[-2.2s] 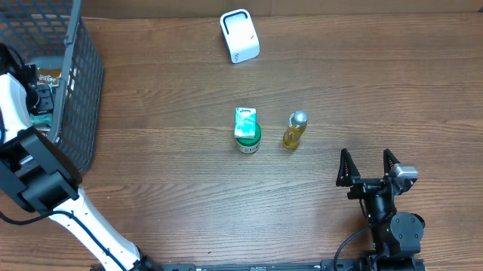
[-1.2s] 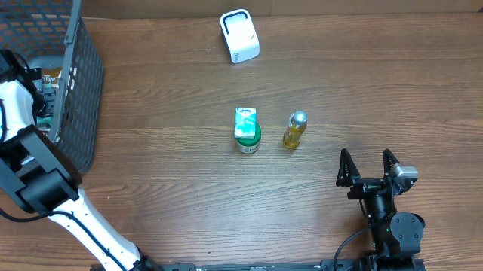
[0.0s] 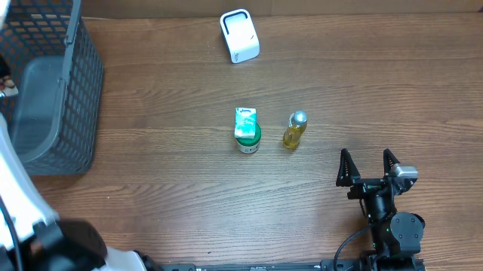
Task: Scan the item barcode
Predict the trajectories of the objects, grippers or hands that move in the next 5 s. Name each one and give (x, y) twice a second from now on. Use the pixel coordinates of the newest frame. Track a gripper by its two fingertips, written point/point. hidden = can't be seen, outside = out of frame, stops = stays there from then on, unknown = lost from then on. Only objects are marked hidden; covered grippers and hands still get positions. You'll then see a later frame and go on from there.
brown and clear snack pouch: (1, 80) (86, 85) (170, 89) (186, 106) (186, 126) stops
teal packet: hidden hidden (180, 98) (185, 110) (192, 126) stops
robot's left gripper: outside (70, 52)/(79, 50) (173, 87)/(180, 86) (191, 125)/(197, 124) (183, 134)/(208, 129) (179, 121)/(214, 117) (156, 87)/(194, 83) (119, 85)/(157, 77) (99, 86)/(136, 74) stops

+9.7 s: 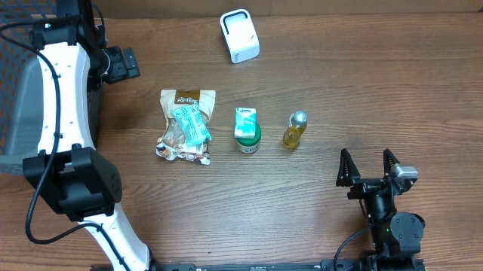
robot's right gripper: (345, 152)/(383, 151) (345, 152)/(383, 151) (345, 152)/(383, 151) (345, 152)/(383, 151) (345, 152)/(383, 151) (345, 152)/(383, 151) (344, 153)/(382, 152) (362, 140)/(406, 139) (349, 104)/(391, 107) (318, 92)/(350, 98) (317, 86)/(340, 91)

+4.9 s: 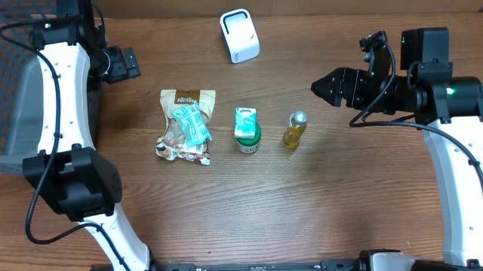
yellow bottle with silver cap: (295, 130) (295, 130) (295, 130) (295, 130) (295, 130) (295, 130) (295, 130) (294, 130) (299, 125) (302, 121) (290, 125)
robot's right gripper: (315, 88)/(339, 92) (316, 88)/(345, 93) (288, 104)/(325, 106) (284, 110)/(320, 117) (289, 119)/(315, 123) (288, 120)/(309, 123) (289, 122)/(310, 125) (294, 123)/(304, 124) (295, 123)/(305, 124) (312, 107)/(321, 108) (293, 115)/(299, 116)

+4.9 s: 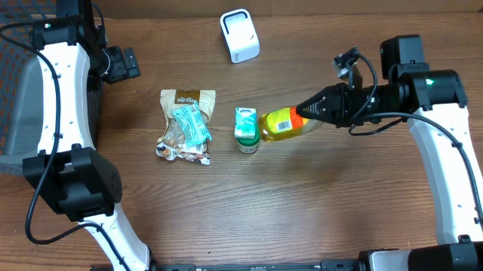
yellow bottle with silver cap: (291, 122) (284, 138) (277, 155) (277, 155) (297, 125) (301, 59) hidden hidden hidden hidden (235, 9)
robot's right gripper: (299, 112)/(305, 113) (279, 127)/(283, 128) (284, 147)/(287, 148) (284, 144)/(287, 145) (304, 111)/(313, 110) (321, 38)/(333, 37) (260, 25)/(269, 16) (243, 26)/(249, 17) (237, 11)/(244, 3) (234, 13)/(241, 5) (233, 19)/(239, 11)

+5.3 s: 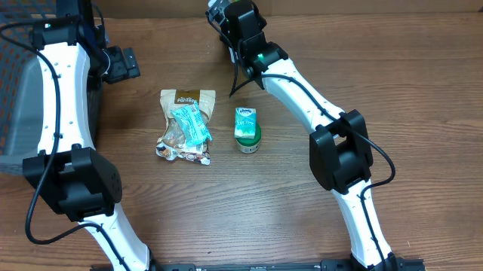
yellow bottle with silver cap: (235, 8) hidden (376, 82) (378, 113) (378, 118) stops
robot's right gripper: (236, 19)/(243, 12) (295, 10)/(307, 5) (379, 73)/(390, 76) (378, 104)/(388, 107) (379, 107)/(389, 111) (368, 106)/(399, 117) (374, 55)/(406, 66) (287, 73)/(322, 77) (261, 95)/(283, 96) (258, 106)/(283, 106) (261, 111)/(276, 112)

